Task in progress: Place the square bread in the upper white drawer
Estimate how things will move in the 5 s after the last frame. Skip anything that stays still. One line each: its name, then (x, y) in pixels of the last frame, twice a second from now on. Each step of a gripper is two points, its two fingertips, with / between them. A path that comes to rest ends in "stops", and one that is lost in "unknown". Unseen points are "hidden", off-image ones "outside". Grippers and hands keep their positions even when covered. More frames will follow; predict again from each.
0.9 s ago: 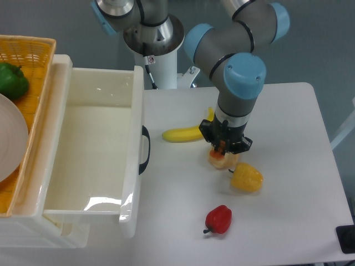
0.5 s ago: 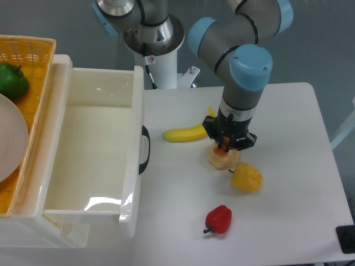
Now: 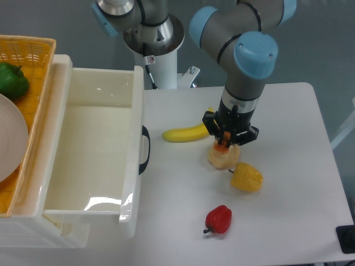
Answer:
rectangular orange-brown bread: (223, 146) (210, 134) (196, 121) (176, 111) (148, 108) (125, 113) (111, 118) (105, 158) (109, 178) stops
gripper: (235, 147)/(226, 143) (226, 135)/(216, 132) (208, 125)/(197, 123) (194, 116)/(182, 114) (162, 115)/(149, 112) (144, 120)/(127, 116) (128, 127)/(109, 122) (128, 129)/(105, 122) (127, 131)/(101, 123) (155, 139)/(122, 131) (206, 141)/(168, 132)

